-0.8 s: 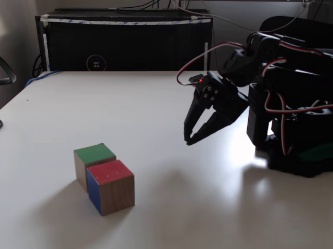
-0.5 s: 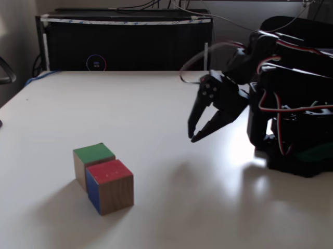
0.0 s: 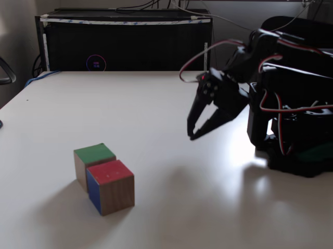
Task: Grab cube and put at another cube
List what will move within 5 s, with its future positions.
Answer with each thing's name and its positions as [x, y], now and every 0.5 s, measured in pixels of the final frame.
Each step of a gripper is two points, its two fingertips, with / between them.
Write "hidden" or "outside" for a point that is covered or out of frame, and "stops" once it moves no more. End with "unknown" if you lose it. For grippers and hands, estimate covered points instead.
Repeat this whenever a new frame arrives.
green-topped wooden cube: [95, 168] [95, 168] [95, 168] [95, 168] [95, 168] [95, 168] [95, 168] [93, 161] [106, 138] [115, 122] [115, 133]
gripper: [192, 140]/[192, 140] [173, 118]/[158, 107] [139, 104]/[107, 97] [123, 135]/[72, 145] [120, 156]/[68, 173] [115, 168]/[68, 186] [112, 171]/[82, 183] [109, 165]/[82, 174] [121, 125]/[90, 129] [134, 127]/[102, 132] [134, 140]/[102, 145]

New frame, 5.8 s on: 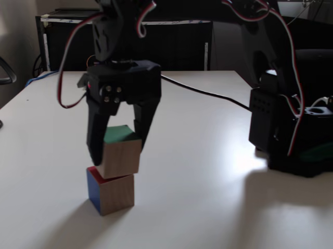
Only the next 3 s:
gripper: [135, 158]/[103, 165] [131, 158]/[98, 165] [131, 159]/[89, 169] [134, 156]/[81, 167] [160, 63]/[112, 43] [182, 66]/[181, 65] [183, 139]/[183, 139]

